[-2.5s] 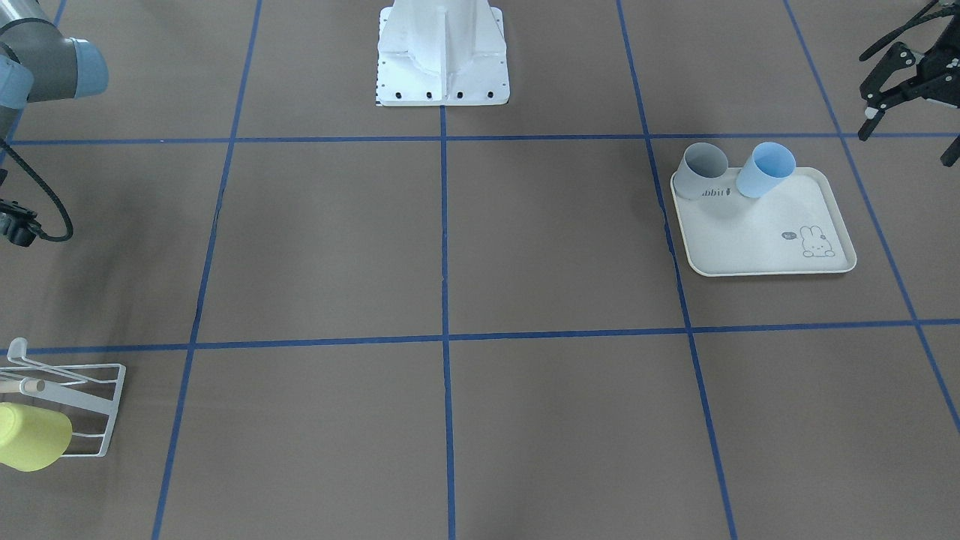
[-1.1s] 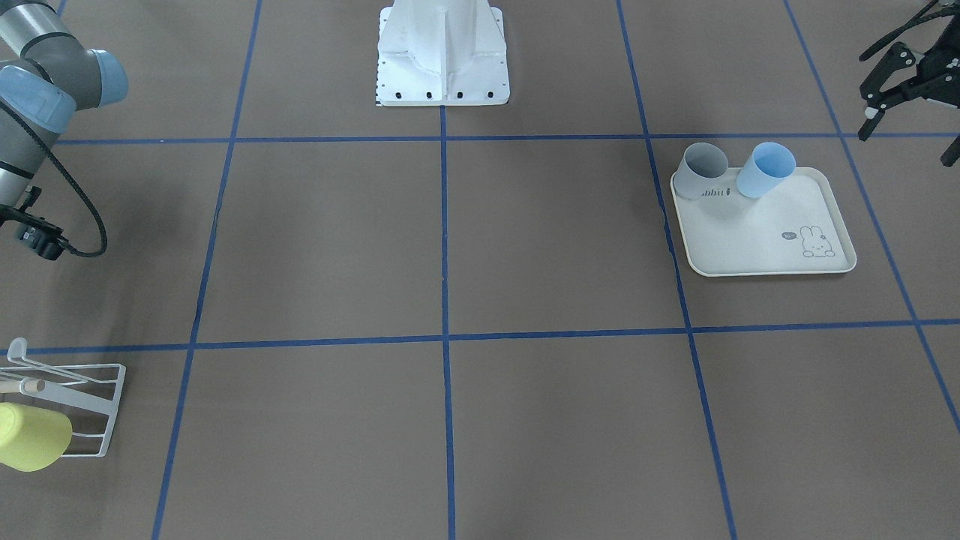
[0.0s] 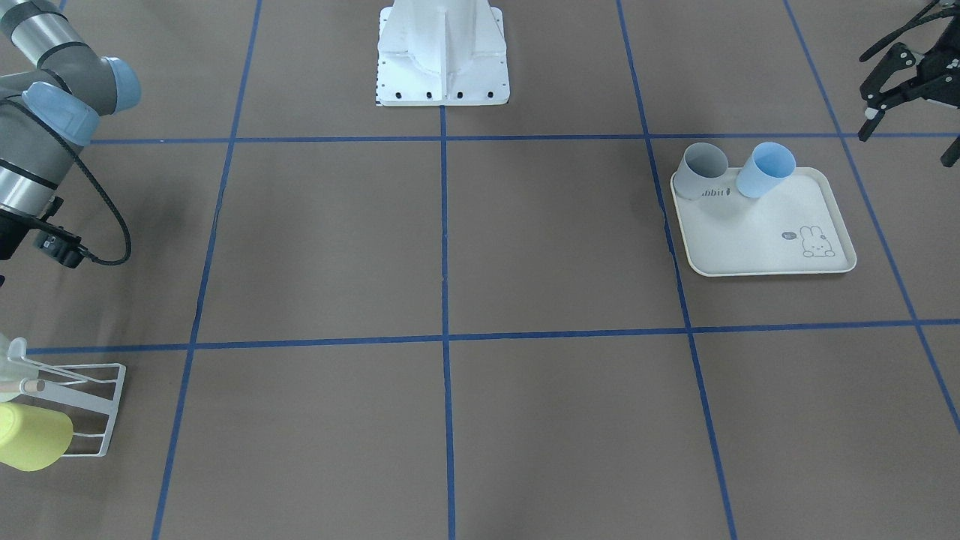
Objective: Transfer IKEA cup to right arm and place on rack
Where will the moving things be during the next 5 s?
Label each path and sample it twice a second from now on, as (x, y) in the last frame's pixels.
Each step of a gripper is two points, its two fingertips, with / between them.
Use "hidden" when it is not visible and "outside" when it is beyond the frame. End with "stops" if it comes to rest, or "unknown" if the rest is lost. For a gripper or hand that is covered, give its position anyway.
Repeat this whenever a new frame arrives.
light blue cup: (765, 171) (765, 171) (765, 171) (765, 171) (765, 171) (765, 171) (764, 170) (765, 168) (791, 171) (747, 165) (699, 158)
robot's left gripper: (942, 163)/(865, 140) (942, 168)/(866, 145) (940, 179)/(868, 159) (873, 210)/(815, 192) (825, 200)/(775, 188) (827, 181)/(778, 169) (803, 176)/(767, 166) (790, 170)/(789, 170) (825, 170)/(824, 170) (791, 168)/(790, 167) (730, 166)/(729, 165)
robot's right gripper: outside outside (92, 300)/(44, 322) (199, 239)/(134, 271) (222, 208)/(161, 244) (224, 198)/(161, 233) (225, 199)/(163, 234) (226, 199)/(164, 234) (260, 194)/(202, 232) (375, 175)/(338, 221) (424, 147)/(397, 193)

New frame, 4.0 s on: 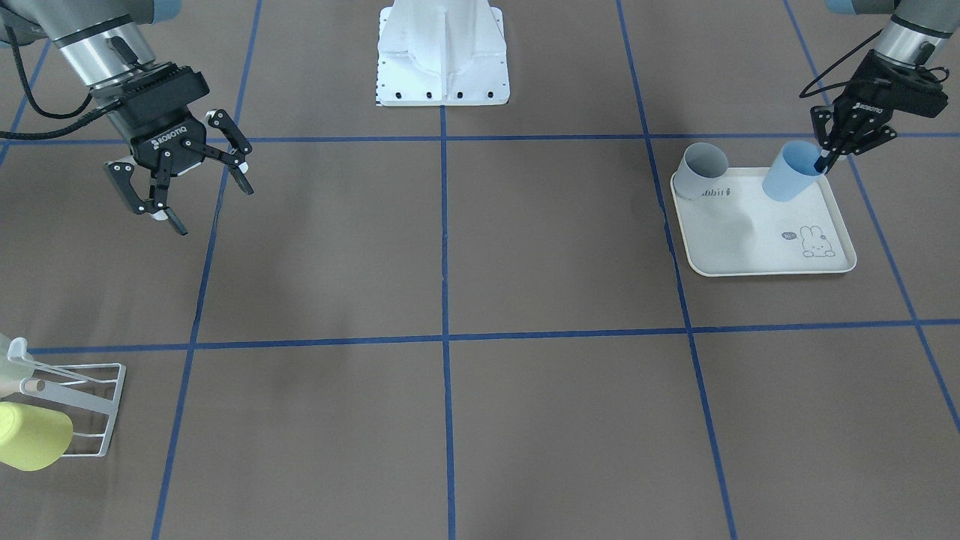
light blue cup: (792, 171) (744, 164) (696, 158) (634, 135) (568, 107) (519, 87) (513, 85) (508, 84) stops
robot's left gripper: (825, 169)/(824, 169) (789, 168)/(788, 168) (727, 165)/(726, 165) (643, 145)/(642, 145) (573, 118)/(573, 118) (545, 104)/(544, 103) (538, 101)/(538, 100) (536, 102)/(535, 101) stops
robot's right gripper: (265, 193)/(209, 232) (380, 173)/(343, 219) (426, 145)/(399, 191) (454, 111)/(435, 157) (482, 98)/(465, 146) (483, 99)/(467, 145) (484, 96)/(469, 142) (488, 91)/(474, 136) (494, 86)/(480, 131) (496, 85)/(484, 129) (498, 88)/(487, 126)

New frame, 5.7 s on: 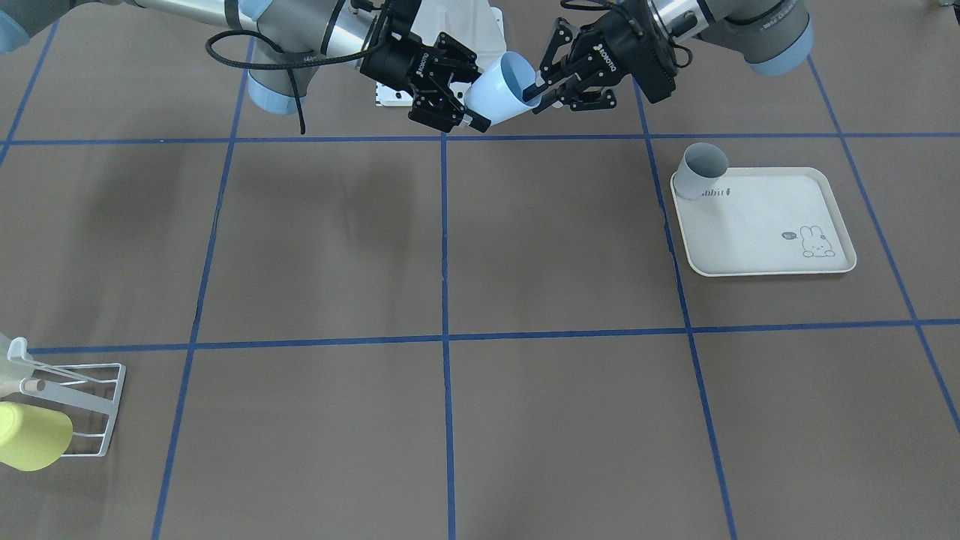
light blue cup: (501, 89) (454, 136) (407, 183) (360, 230) (226, 258) (117, 282) (14, 306) (13, 333) (18, 340) (22, 341) (26, 342)
robot's left gripper: (530, 105)/(527, 102) (564, 127)/(528, 86) (657, 167)/(609, 132) (850, 182)/(786, 155) (931, 177)/(860, 152) stops
robot's right gripper: (497, 92)/(488, 124) (492, 103)/(482, 135) (455, 157)/(439, 186) (349, 219)/(329, 246) (159, 247)/(146, 279) outside outside outside outside outside outside

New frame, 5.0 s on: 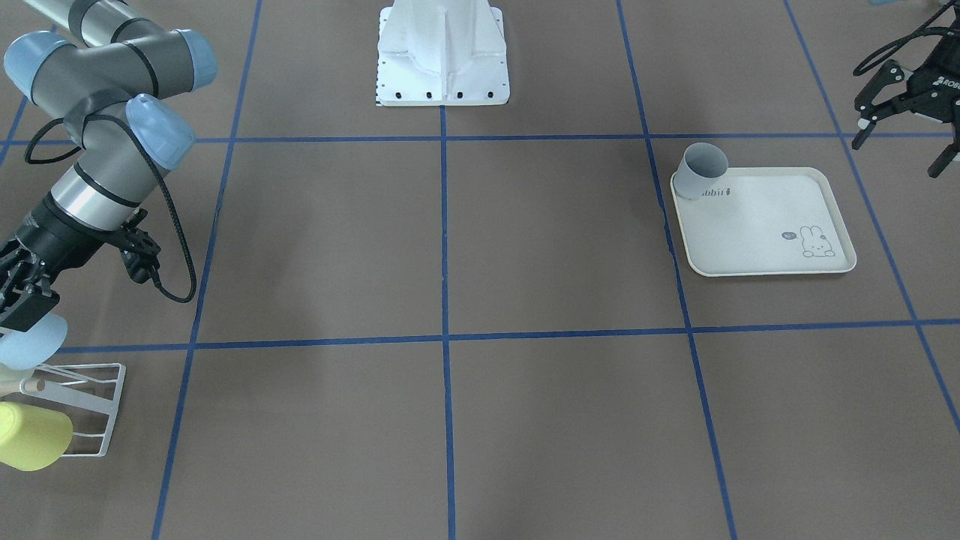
light blue cup: (26, 342) (40, 348) stops
grey cup: (699, 171) (699, 171) (699, 171) (699, 171) (699, 171) (699, 171) (699, 171) (700, 172) (700, 172) (659, 155) (597, 129)
robot's left gripper: (929, 174)/(858, 149) (928, 174)/(857, 149) (927, 175)/(856, 151) (913, 178)/(846, 158) (802, 189)/(747, 175) (755, 177)/(705, 169) (751, 170)/(704, 164) (730, 170)/(713, 168) (725, 170)/(724, 170) (759, 179)/(758, 179) (671, 160)/(670, 160)
robot's right gripper: outside outside (14, 308)/(22, 351) (114, 298)/(98, 333) (238, 263)/(187, 295) (291, 232)/(232, 267) (293, 231)/(234, 266) (294, 232)/(234, 267) (296, 232)/(238, 266) (333, 223)/(281, 261) (383, 207)/(343, 252)

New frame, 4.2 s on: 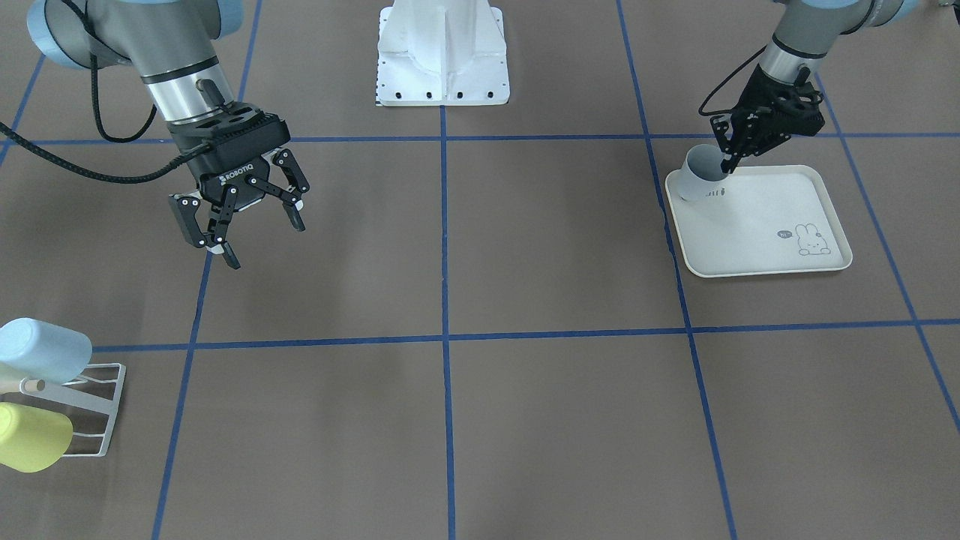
grey cup: (701, 172) (639, 147) (577, 121) (535, 106) (512, 102) (489, 98) (476, 97) (474, 99) (473, 102) (464, 114) (454, 127)
robot's left gripper: (738, 175)/(737, 175) (743, 177)/(742, 177) (632, 142)/(631, 142) (540, 104)/(539, 104) (520, 105)/(519, 104) (517, 108)/(516, 108) (508, 106)/(508, 105) (507, 111)/(506, 111) (505, 112)/(504, 111) (504, 113)/(503, 112) (527, 126)/(491, 101)
robot's right gripper: (301, 230)/(243, 265) (353, 220)/(304, 260) (393, 197)/(356, 243) (442, 137)/(418, 187) (471, 114)/(449, 165) (468, 118)/(446, 165) (468, 115)/(448, 160) (471, 106)/(451, 151) (473, 102)/(455, 146) (474, 108)/(460, 142) (471, 112)/(458, 143)

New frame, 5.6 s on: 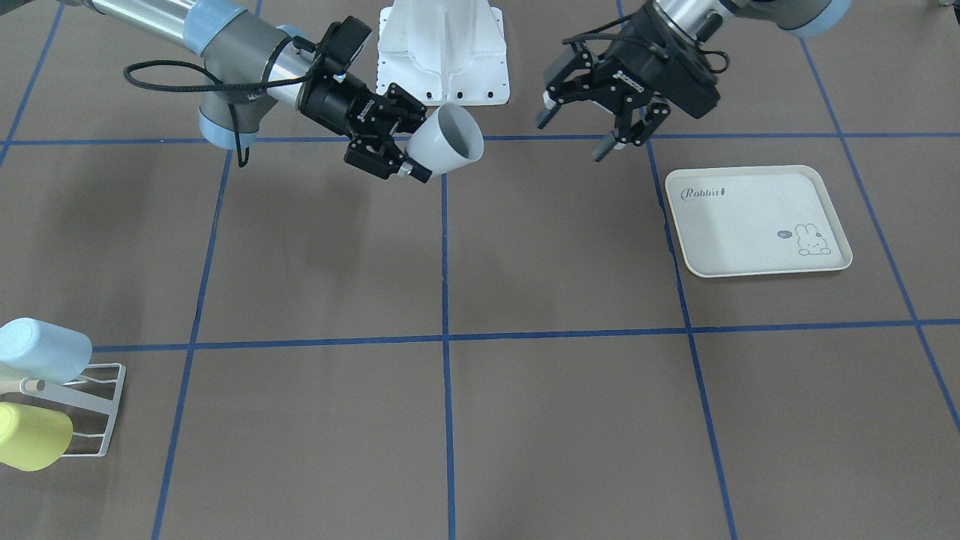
grey cup: (444, 141) (289, 216) (186, 266) hidden hidden hidden hidden hidden hidden hidden hidden
robot's left gripper: (615, 164)/(563, 135) (817, 186)/(753, 163) outside/(891, 165) stops
robot's right gripper: (435, 161)/(418, 190) (330, 233)/(308, 257) (95, 277)/(73, 296) outside outside outside outside outside outside outside outside

